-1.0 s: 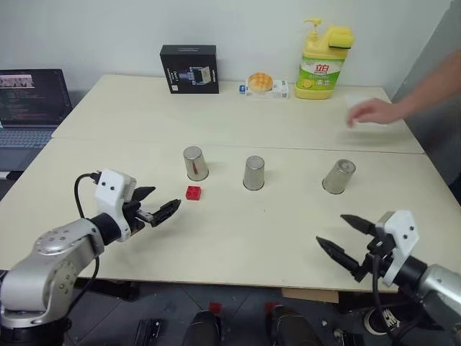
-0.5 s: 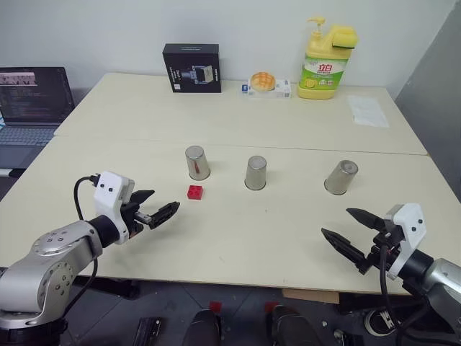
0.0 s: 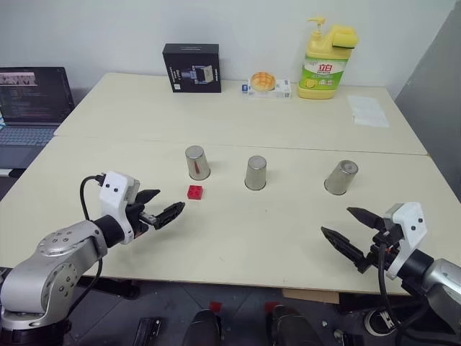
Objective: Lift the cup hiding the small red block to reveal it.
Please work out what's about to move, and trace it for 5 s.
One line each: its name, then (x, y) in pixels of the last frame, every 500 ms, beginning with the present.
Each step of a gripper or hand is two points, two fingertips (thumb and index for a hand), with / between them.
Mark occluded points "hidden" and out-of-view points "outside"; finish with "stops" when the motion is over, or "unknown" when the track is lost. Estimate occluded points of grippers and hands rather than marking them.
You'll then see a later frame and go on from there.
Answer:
steel cup: (197, 163) (197, 163) (193, 164) (187, 166) (191, 187) (215, 185) (260, 171) stops
steel cup: (256, 173) (256, 173) (256, 173) (256, 173) hidden hidden (201, 172) (202, 173) (202, 173) (200, 173) (197, 174)
left gripper: (161, 190)/(185, 203) (166, 192)/(190, 206) (170, 192)/(192, 208) (172, 194)/(194, 210) (174, 194)/(195, 210) (173, 193)/(194, 210) (172, 190)/(194, 207) (169, 185)/(193, 203) (183, 194)/(207, 214) (182, 190)/(206, 212) (181, 190)/(206, 211)
right gripper: (346, 208)/(321, 227) (350, 212)/(323, 230) (355, 211)/(328, 229) (356, 212)/(329, 229) (355, 211)/(328, 228) (354, 210)/(328, 227) (350, 210)/(324, 228) (328, 206)/(305, 228) (292, 178)/(270, 192) (277, 166)/(256, 179) (265, 158)/(242, 171)
hand on the left: outside outside outside outside (362, 107)/(352, 105) (252, 178)/(231, 172) (216, 176)/(192, 169) (231, 151)/(205, 141) outside outside outside
hand on the right: outside outside outside outside (200, 187)/(187, 197) (223, 185)/(213, 196) (265, 178)/(259, 184) (255, 182)/(250, 186) outside outside outside

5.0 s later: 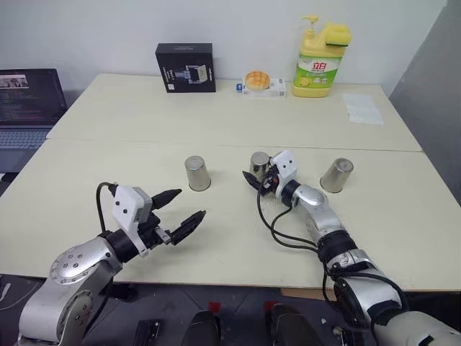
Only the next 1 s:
steel cup: (259, 169) (260, 156) (284, 165)
right gripper: (265, 158)/(242, 171) (270, 147)/(247, 157) (293, 155)/(270, 164)

